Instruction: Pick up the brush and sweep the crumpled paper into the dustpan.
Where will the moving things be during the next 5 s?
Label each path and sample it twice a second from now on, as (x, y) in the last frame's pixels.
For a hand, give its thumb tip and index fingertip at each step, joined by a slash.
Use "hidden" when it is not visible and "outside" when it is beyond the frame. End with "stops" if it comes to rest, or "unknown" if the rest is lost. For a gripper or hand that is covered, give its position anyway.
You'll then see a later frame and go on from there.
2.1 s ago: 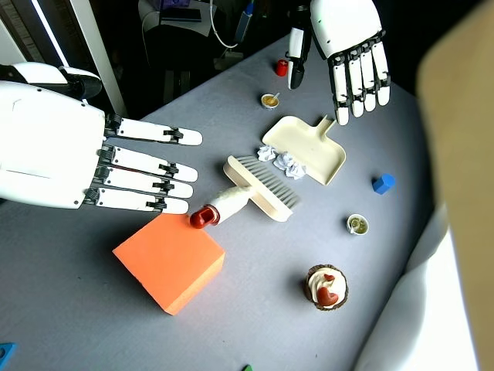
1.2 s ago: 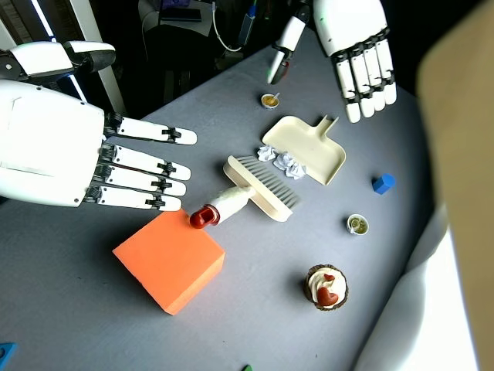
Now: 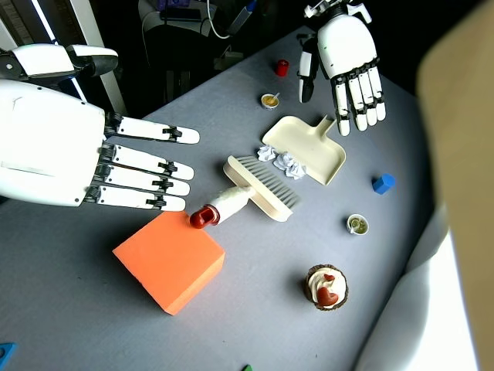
cream dustpan: (305, 148) (305, 148) (305, 148) (305, 148) (304, 148) (298, 150) (298, 150) (294, 146) (296, 146) (304, 150) (305, 153)
left robot hand: (117, 60)/(199, 137) (117, 61)/(199, 137) (117, 63)/(197, 138) (118, 64)/(196, 138) (118, 66)/(198, 138) (120, 74)/(198, 147) (132, 116)/(205, 186) (186, 138)/(248, 144) (203, 146)/(263, 123) (204, 153)/(261, 129) (193, 162)/(251, 152)
right robot hand: (304, 101)/(344, 134) (303, 109)/(338, 139) (307, 109)/(339, 136) (305, 112)/(334, 138) (299, 116)/(330, 140) (296, 120)/(326, 142) (297, 120)/(327, 143) (302, 123)/(323, 140) (306, 124)/(325, 139) (314, 126)/(333, 140) (318, 128)/(336, 143)

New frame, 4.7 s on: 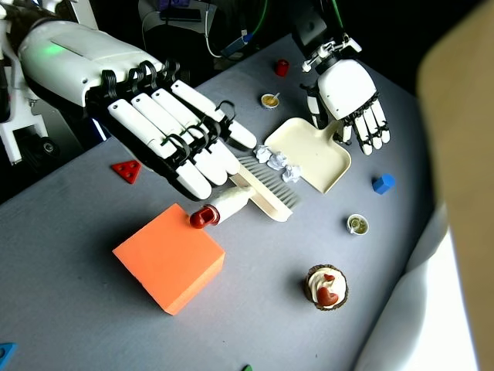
cream brush with red-tipped handle: (249, 192) (249, 192) (249, 192) (249, 192) (249, 192) (249, 192) (248, 191) (248, 191) (247, 190) (252, 180) (260, 161)
left robot hand: (199, 158)/(255, 144) (189, 164)/(248, 157) (218, 179)/(276, 170) (219, 186)/(279, 195) (223, 195)/(285, 214) (227, 198)/(288, 217) (229, 200)/(284, 213) (228, 203)/(275, 206) (226, 205)/(265, 198) (230, 200)/(268, 183) (246, 192)/(279, 164)

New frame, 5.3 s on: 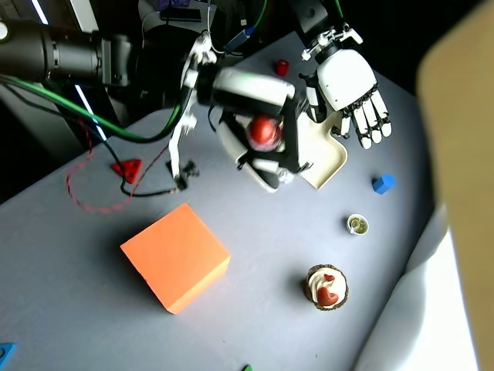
cream brush with red-tipped handle: (263, 143) (268, 145) (276, 154) (270, 168) (282, 152) (288, 140) (291, 147) (285, 148) (266, 163) (257, 169) (252, 187)
cream dustpan: (306, 147) (304, 146) (299, 148) (297, 150) (297, 150) (297, 150) (297, 150) (297, 150) (295, 152) (294, 157) (293, 158)
crumpled paper ball: (286, 175) hidden hidden hidden hidden hidden hidden hidden (310, 157) stops
left robot hand: (274, 189)/(286, 158) (265, 184)/(277, 158) (271, 189)/(283, 165) (263, 202)/(274, 183) (280, 181)/(289, 159) (286, 174)/(295, 152) (285, 189)/(294, 166) (279, 189)/(289, 166) (259, 206)/(270, 183) (252, 214)/(266, 188) (245, 205)/(290, 183)
right robot hand: (320, 121)/(336, 134) (317, 121)/(334, 134) (313, 123)/(329, 137) (311, 125)/(327, 139) (311, 125)/(327, 139) (311, 125)/(327, 139) (311, 125)/(327, 139) (311, 125)/(327, 139) (309, 127)/(326, 141) (302, 132)/(336, 153) (301, 133)/(351, 161)

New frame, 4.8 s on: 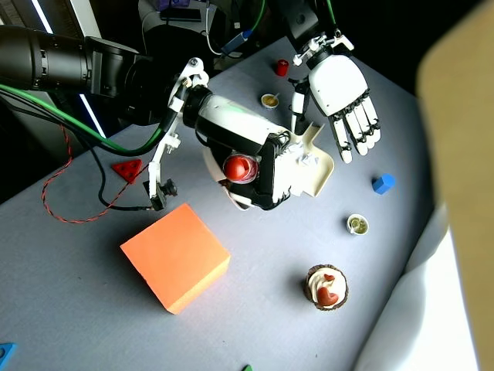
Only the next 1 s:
cream brush with red-tipped handle: (253, 166) (251, 235) (251, 237)
left robot hand: (245, 208)/(265, 183) (242, 199)/(349, 184) (259, 170)/(329, 156)
right robot hand: (297, 134)/(347, 162) (310, 130)/(360, 158) (322, 122)/(386, 153)

